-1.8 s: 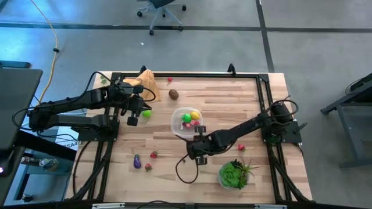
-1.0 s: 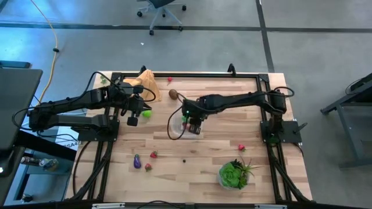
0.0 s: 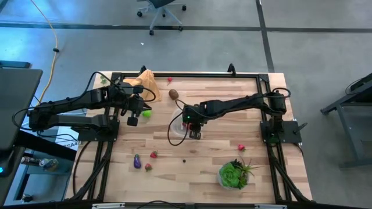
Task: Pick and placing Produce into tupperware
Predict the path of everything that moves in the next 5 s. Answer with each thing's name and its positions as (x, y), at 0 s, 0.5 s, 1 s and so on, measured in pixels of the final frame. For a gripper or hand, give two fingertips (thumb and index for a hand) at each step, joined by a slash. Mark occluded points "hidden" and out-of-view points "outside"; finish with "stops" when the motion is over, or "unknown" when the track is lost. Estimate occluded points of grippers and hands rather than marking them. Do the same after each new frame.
robot's left gripper: (151, 109)/(151, 109) (151, 109)/(151, 109) (151, 109)/(151, 109) (151, 109)/(151, 109) (151, 109)/(151, 109) (151, 109)/(151, 109) (151, 109)/(151, 109) (150, 101)/(150, 101) (150, 97)/(150, 97) (151, 98)/(151, 99) (155, 119)/(154, 119)
robot's right gripper: (191, 129)/(191, 125) (190, 130)/(191, 124) (197, 126)/(199, 119) (208, 124)/(210, 118) (209, 119)/(211, 112) stops

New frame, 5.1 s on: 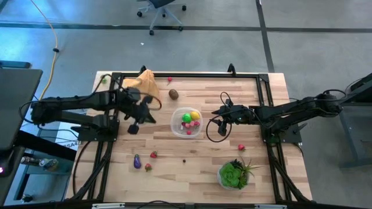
robot's left gripper: (156, 123)/(156, 124) (163, 147)/(162, 148) (172, 158)/(172, 158) (180, 162)/(179, 162) (183, 159)/(179, 164) (188, 160)/(183, 165) (187, 158)/(182, 164) (187, 159)/(182, 164) (186, 161)/(182, 165) stops

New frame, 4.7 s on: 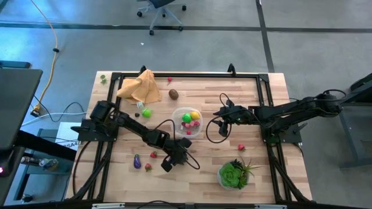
robot's left gripper: (187, 161)/(184, 165) (185, 162)/(182, 166) (184, 163)/(182, 165) (186, 162)/(184, 163) (186, 138)/(184, 140) (183, 122)/(181, 124) (180, 122)/(179, 124) (181, 123)/(178, 127) (173, 116)/(171, 120) (149, 105)/(149, 109) (144, 104)/(146, 109)

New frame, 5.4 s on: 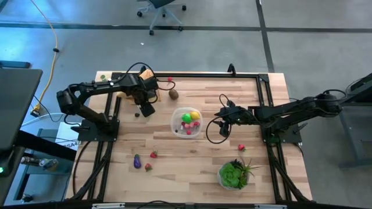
robot's left gripper: (143, 104)/(146, 109) (142, 104)/(148, 110) (143, 109)/(149, 116) (145, 111)/(151, 117) (147, 110)/(153, 116) (147, 110)/(152, 116) (149, 110)/(151, 118) (147, 109)/(149, 118) stops

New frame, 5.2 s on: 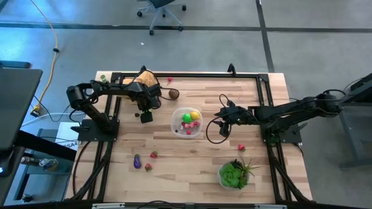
light green apple: (147, 113) (151, 111) (160, 111) (173, 114) (180, 118) (181, 121) (180, 123) stops
robot's left gripper: (147, 109)/(148, 117) (151, 111)/(151, 118) (161, 110)/(160, 117) (178, 110)/(176, 118) (183, 113)/(181, 121) (184, 118)/(181, 126) (183, 119)/(180, 127) (181, 119)/(178, 127) (181, 119)/(178, 127) stops

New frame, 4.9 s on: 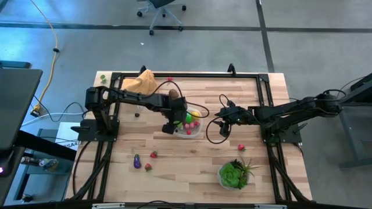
human hand: outside outside outside (141, 206)/(135, 198) (152, 197)/(151, 188) (153, 193)/(152, 184) (154, 193)/(153, 184) stops
robot's left gripper: (180, 117)/(177, 126) (183, 110)/(179, 121) (171, 96)/(167, 107) (170, 83)/(165, 93) (181, 85)/(172, 92) (177, 89)/(168, 94) (178, 91)/(169, 96) (177, 92)/(168, 96) (178, 92)/(170, 96) stops

